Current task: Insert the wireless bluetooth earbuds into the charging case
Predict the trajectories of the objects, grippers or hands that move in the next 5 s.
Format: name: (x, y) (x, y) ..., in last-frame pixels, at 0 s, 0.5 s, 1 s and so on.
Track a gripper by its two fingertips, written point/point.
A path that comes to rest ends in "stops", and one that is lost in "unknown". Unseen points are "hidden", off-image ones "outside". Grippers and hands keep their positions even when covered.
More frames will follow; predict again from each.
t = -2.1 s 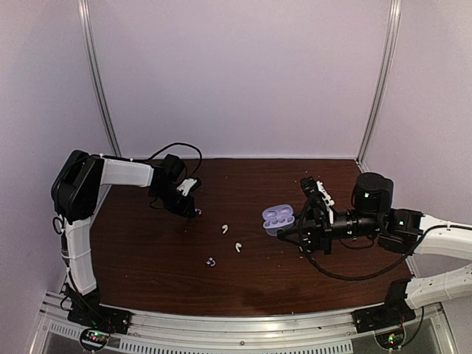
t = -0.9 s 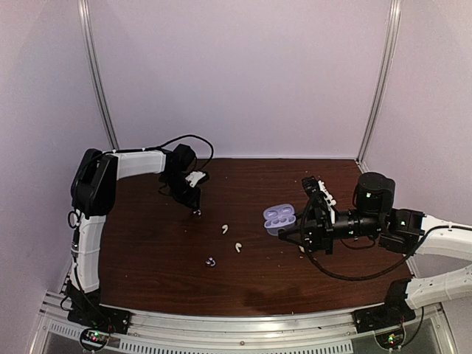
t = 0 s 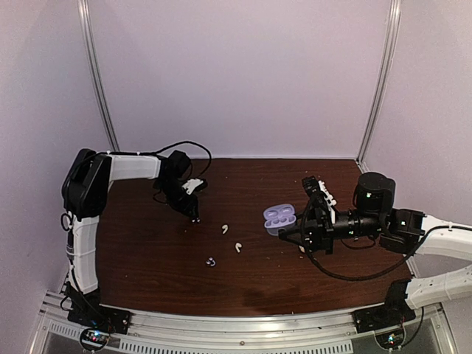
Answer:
purple charging case: (280, 220) (280, 220) (280, 220) (281, 219) (281, 218) (281, 218) (281, 218) (281, 218) (281, 218) (282, 214) (276, 205)
purple clip earbud: (195, 220) (195, 223) (198, 227) (204, 230) (204, 232) (204, 232) (204, 232) hidden hidden (206, 199) (216, 177)
robot's left gripper: (193, 216)/(197, 218) (191, 220)/(197, 223) (198, 225)/(202, 228) (203, 229)/(203, 229) (200, 224)/(200, 224) (193, 231)/(200, 233) (197, 230)/(205, 231) (199, 229)/(206, 230) (200, 227)/(204, 228) (198, 212)/(201, 213) (212, 172)/(214, 175)
robot's right gripper: (280, 235)/(280, 227) (280, 235)/(280, 227) (280, 235)/(280, 227) (280, 234)/(280, 226) (280, 234)/(281, 225) (280, 233)/(281, 225) (280, 234)/(281, 225) (281, 234)/(281, 226) (281, 234)/(281, 226) (280, 230)/(281, 221) (273, 221)/(275, 212)

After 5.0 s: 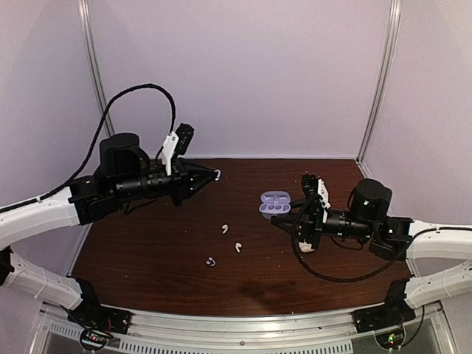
purple charging case: (275, 204) (263, 197) (263, 194) (264, 191) (267, 185) (269, 185) (270, 185) stops
purple clip earbud: (217, 175) (247, 183) (254, 189) (255, 185) (257, 181) (262, 181) stops
robot's left gripper: (214, 172)/(216, 175) (247, 180)/(249, 183) (248, 182)/(251, 186) (251, 180)/(254, 183) (253, 177)/(256, 180) (257, 177)/(260, 181) (258, 177)/(264, 182) (255, 174)/(261, 179) (257, 177)/(259, 179) (254, 177)/(257, 179) (257, 175)/(261, 179)
robot's right gripper: (272, 221)/(274, 212) (258, 213)/(261, 204) (258, 211)/(261, 201) (259, 207)/(262, 199) (261, 201)/(265, 194) (262, 200)/(266, 193) (263, 201)/(268, 193) stops

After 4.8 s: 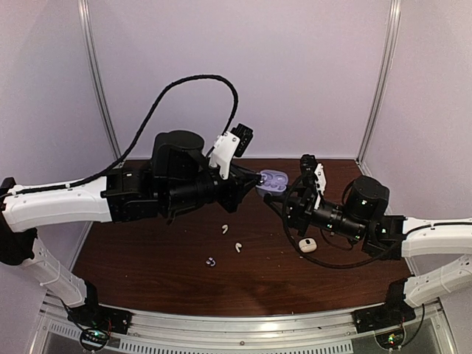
purple charging case: (272, 184) (273, 182) (273, 182) (274, 183) (275, 185) (276, 185) (274, 191) (272, 200) (270, 206) stops
purple clip earbud: (262, 178) (265, 178) (268, 178) (272, 181) (271, 182) (269, 181) (267, 188) (264, 199) (262, 205) stops
robot's left gripper: (256, 176)/(259, 179) (259, 176)/(261, 178) (258, 172)/(264, 176) (261, 176)/(270, 182) (255, 176)/(266, 183) (255, 175)/(266, 182) (252, 173)/(264, 181) (230, 157)/(236, 166) (246, 185)/(252, 205) (252, 191)/(257, 210) (252, 194)/(257, 212)
robot's right gripper: (265, 199)/(270, 192) (265, 196)/(270, 190) (266, 195)/(271, 189) (266, 198)/(271, 192) (266, 200)/(272, 194) (267, 198)/(272, 192) (269, 200)/(274, 193) (269, 216)/(272, 206) (267, 223)/(268, 213) (266, 225)/(267, 214) (266, 227)/(266, 216)

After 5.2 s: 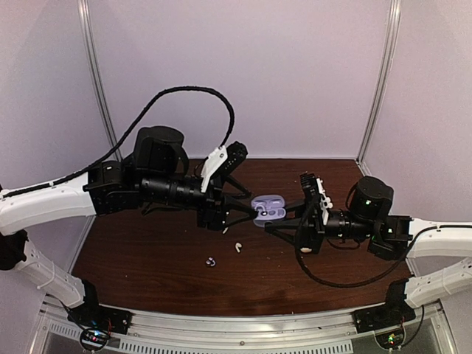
purple charging case: (268, 210) (267, 212) (266, 213) (267, 212) (267, 212) (265, 211) (264, 214) (264, 216) (263, 218) (263, 219) (267, 222)
purple clip earbud: (260, 210) (258, 212) (258, 213) (259, 212) (258, 213) (257, 212) (256, 215) (255, 217) (254, 221) (254, 223) (259, 226)
robot's left gripper: (250, 194)/(256, 214) (248, 191)/(252, 209) (250, 194)/(255, 210) (254, 201)/(258, 217) (235, 180)/(240, 200) (246, 206)/(247, 219) (248, 207)/(249, 219) (250, 212)/(251, 222) (250, 217)/(250, 222) (250, 221)/(250, 221) (225, 192)/(228, 204)
robot's right gripper: (265, 228)/(266, 218) (264, 230)/(264, 219) (264, 231)/(264, 221) (265, 229)/(265, 219) (265, 231)/(265, 221) (264, 228)/(265, 218) (264, 231)/(265, 221) (262, 234)/(263, 224) (262, 235)/(262, 225) (262, 236)/(262, 226) (266, 242)/(266, 232)

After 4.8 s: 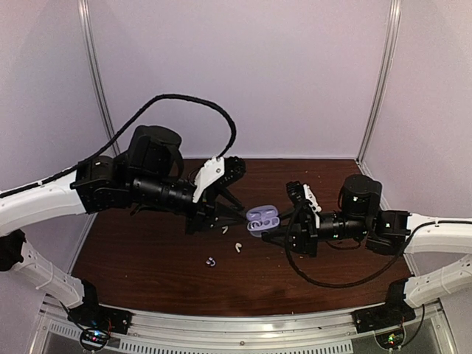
purple charging case: (263, 221) (274, 224) (280, 226) (281, 225) (282, 225) (282, 225) (283, 229) (280, 233) (277, 236) (281, 233) (280, 233)
purple clip earbud: (255, 225) (265, 229) (271, 229) (273, 229) (274, 229) (274, 229) (274, 233) (272, 238) (269, 241) (273, 238) (272, 238)
purple clip earbud: (210, 262) (210, 262) (210, 262) hidden hidden (203, 257) (202, 257) (202, 257) (202, 257) (203, 257) (214, 263)
robot's left gripper: (243, 208)/(244, 220) (218, 223)/(222, 233) (210, 255)/(215, 262) (211, 261)/(217, 268) (209, 260)/(215, 267) (202, 251)/(208, 258) (191, 236)/(198, 243) (193, 237)/(199, 246) (191, 240)/(195, 249) (194, 249)/(198, 257) (211, 254)/(215, 262)
robot's right gripper: (263, 237)/(263, 227) (273, 241)/(273, 232) (279, 242)/(279, 232) (280, 242)/(280, 232) (280, 242)/(280, 232) (280, 242)/(280, 232) (282, 245)/(281, 235) (278, 252)/(276, 240) (278, 254)/(276, 242) (281, 251)/(279, 239) (280, 251)/(278, 239)

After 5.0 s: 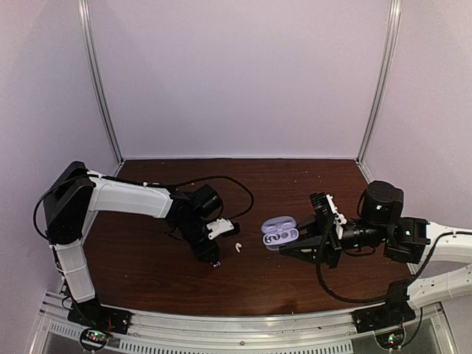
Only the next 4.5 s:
purple charging case: (280, 233) (280, 233) (280, 232) (280, 231) (276, 215) (259, 199) (251, 190) stops
purple clip earbud: (272, 238) (271, 238) (271, 237) (271, 236) (268, 218) (251, 201) hidden hidden hidden hidden
purple clip earbud: (215, 263) (215, 264) (216, 265) (217, 265) (219, 217) (232, 182) (245, 189) (253, 189) (256, 188) (257, 188)
robot's left gripper: (212, 254)/(216, 262) (214, 249)/(217, 256) (212, 256)/(215, 263) (215, 264)/(216, 268) (212, 222)/(214, 224) (227, 177)/(229, 178) (240, 190)/(242, 191) (246, 188)/(249, 189) (249, 186)/(252, 188) (249, 187)/(254, 190)
robot's right gripper: (280, 251)/(278, 240) (280, 251)/(278, 240) (279, 250)/(278, 239) (279, 250)/(278, 239) (278, 228)/(281, 219) (253, 215)/(258, 207) (243, 203)/(249, 195) stops

